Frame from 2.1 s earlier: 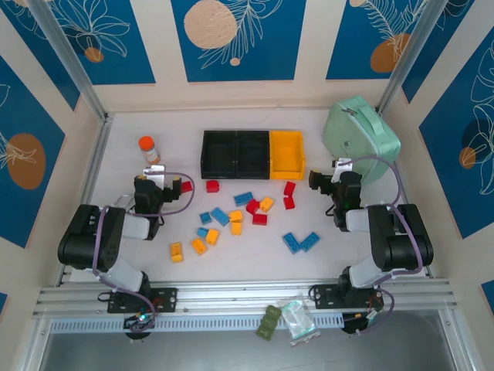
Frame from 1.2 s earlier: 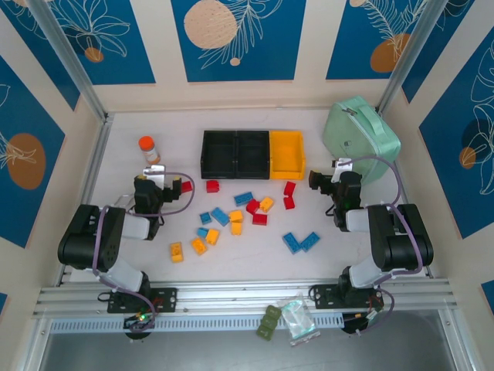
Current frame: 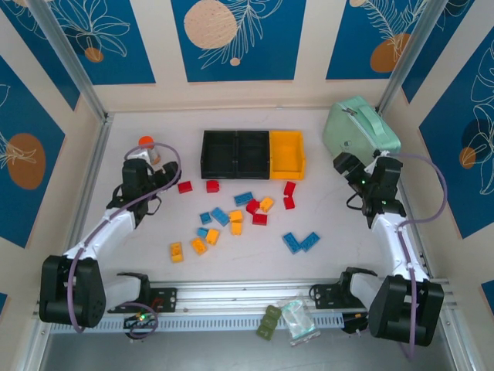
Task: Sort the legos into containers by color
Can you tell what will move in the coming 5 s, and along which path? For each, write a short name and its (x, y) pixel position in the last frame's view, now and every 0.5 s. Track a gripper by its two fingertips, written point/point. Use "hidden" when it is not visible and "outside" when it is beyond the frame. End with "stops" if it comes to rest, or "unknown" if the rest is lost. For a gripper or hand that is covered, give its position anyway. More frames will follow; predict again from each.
long blue lego brick: (291, 243) (291, 243) (291, 243) (291, 243) (290, 244) (290, 244) (287, 211) (285, 175) (285, 159) (283, 160) (280, 161)
robot's left gripper: (156, 174)/(174, 166) (197, 204)/(210, 201) (202, 218)/(215, 214) (202, 220)/(216, 217) (204, 221)/(217, 217) (204, 222)/(217, 218) (205, 222)/(218, 218) (213, 216)/(227, 214) stops
robot's right gripper: (339, 159)/(354, 173) (305, 199)/(321, 207) (285, 231)/(303, 232) (279, 237)/(294, 235) (282, 238)/(291, 236) (281, 239)/(295, 237) (280, 225)/(287, 224) (286, 164)/(293, 165) (283, 151)/(289, 152) (281, 155)/(292, 157) (282, 155)/(294, 156)

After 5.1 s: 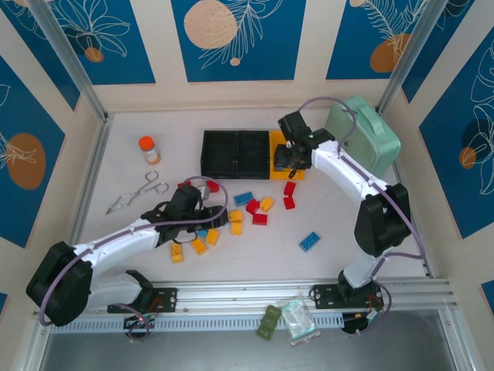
small yellow lego brick: (212, 237) (212, 237) (212, 237) hidden (218, 238) (224, 224) (235, 200) (245, 176) (249, 165) stops
small blue lego brick: (202, 233) (202, 233) hidden hidden hidden hidden hidden (184, 217) stops
robot's left gripper: (212, 219)/(226, 216) (200, 213)/(217, 210) (201, 222)/(216, 220) (206, 236)/(222, 236) (212, 235)/(225, 235) (218, 231)/(224, 232) (224, 204)/(230, 205) (242, 170)/(248, 171) (247, 154)/(253, 154) (246, 154)/(256, 154) (248, 148)/(260, 148)
robot's right gripper: (282, 161)/(295, 162) (285, 193)/(299, 194) (287, 205)/(301, 207) (285, 206)/(299, 208) (286, 211)/(300, 214) (287, 210)/(300, 213) (283, 209)/(296, 212) (281, 208)/(294, 210) (285, 208)/(298, 210) (290, 207)/(302, 210) (294, 211)/(308, 215)

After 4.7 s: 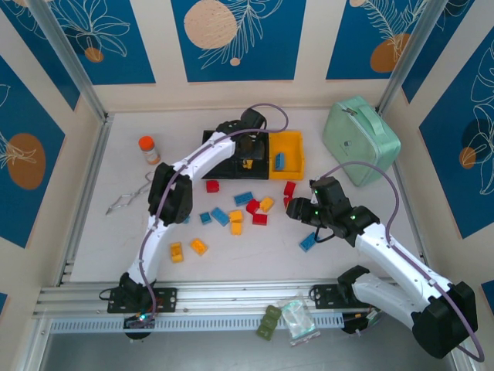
long blue lego brick: (310, 241) (310, 241) (310, 241) (308, 242) (303, 223) (295, 174) (291, 164) (287, 164) stops
robot's left gripper: (246, 154)/(257, 154) (245, 154)/(258, 155) (233, 196)/(244, 197) (234, 200)/(246, 201) (234, 204)/(245, 204) (226, 209)/(238, 209) (222, 211)/(234, 210) (220, 210)/(232, 209) (207, 213)/(220, 212) (192, 217)/(207, 215) (191, 234)/(208, 231)
robot's right gripper: (291, 208)/(304, 211) (297, 214)/(311, 218) (307, 226)/(325, 233) (303, 237)/(318, 243) (300, 226)/(307, 228) (292, 170)/(299, 171) (288, 157)/(295, 158) (282, 157)/(294, 157) (282, 158)/(294, 159) (280, 186)/(293, 187) (283, 199)/(297, 201)

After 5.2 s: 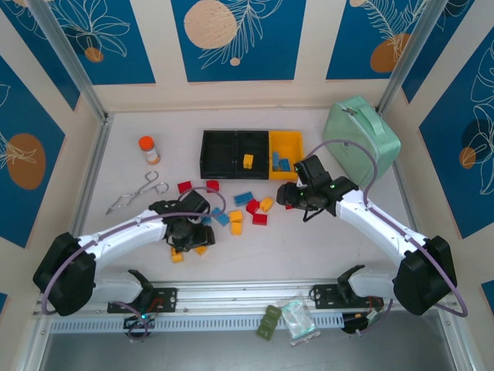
yellow lego brick: (198, 247) (200, 243) hidden hidden hidden hidden (255, 164) stops
robot's left gripper: (191, 247)/(209, 243) (196, 250)/(207, 247) (212, 217)/(219, 216) (241, 168)/(247, 168) (250, 159)/(257, 160) (248, 160)/(259, 161) (236, 164)/(248, 165) (188, 183)/(203, 181) (174, 187)/(193, 183) (180, 188)/(191, 186) (177, 186)/(188, 184)
robot's right gripper: (283, 197)/(296, 200) (285, 202)/(298, 205) (281, 206)/(294, 208) (282, 209)/(294, 212) (284, 210)/(297, 212) (285, 209)/(298, 212) (283, 209)/(297, 212) (255, 205)/(272, 204) (244, 206)/(262, 203) stops

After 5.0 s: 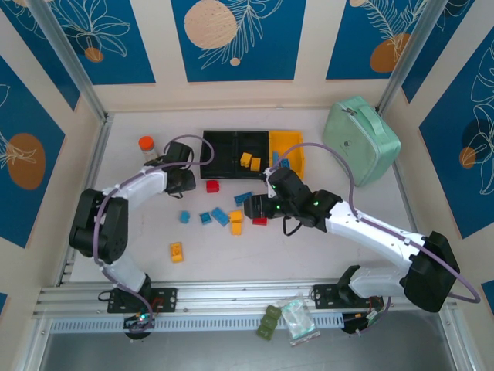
robot's left gripper: (177, 186)/(188, 184) (196, 168)/(207, 166) (211, 161)/(222, 160) (211, 159)/(225, 157) (206, 165)/(222, 164) (198, 189)/(218, 189) (202, 188)/(220, 189) (207, 186)/(217, 186) (208, 180)/(218, 180) (213, 155)/(223, 155) (212, 155)/(221, 154)
robot's right gripper: (248, 206)/(265, 203) (252, 207)/(270, 205) (256, 207)/(273, 205) (258, 205)/(275, 204) (257, 207)/(275, 205) (251, 208)/(269, 205) (252, 209)/(270, 207) (254, 209)/(272, 207) (254, 209)/(272, 207) (255, 209)/(274, 207) (258, 206)/(277, 205)

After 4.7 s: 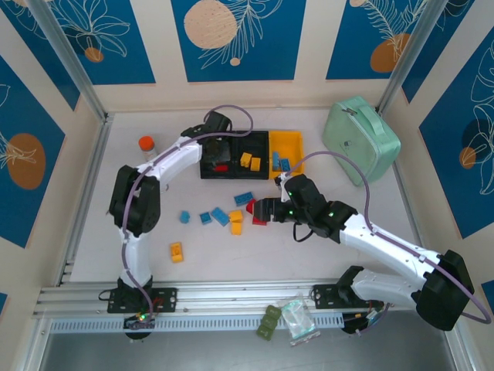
long yellow lego brick: (176, 252) (176, 252) (176, 252) (176, 252) (176, 252) (181, 245) (203, 212) (226, 179) (246, 154) (252, 151) (252, 152)
robot's left gripper: (213, 155)/(223, 155) (211, 155)/(224, 154) (207, 159)/(221, 158) (190, 184)/(206, 184) (168, 236)/(187, 234) (168, 255)/(182, 253) (178, 242)/(186, 241) (214, 184)/(222, 184) (247, 152)/(254, 152) (251, 149)/(258, 149) (248, 148)/(261, 148)
robot's right gripper: (257, 207)/(275, 206) (259, 206)/(277, 205) (259, 206)/(277, 205) (256, 212)/(274, 210) (242, 235)/(257, 226) (240, 239)/(255, 229) (239, 237)/(255, 228) (265, 209)/(283, 207) (280, 207)/(298, 209) stops

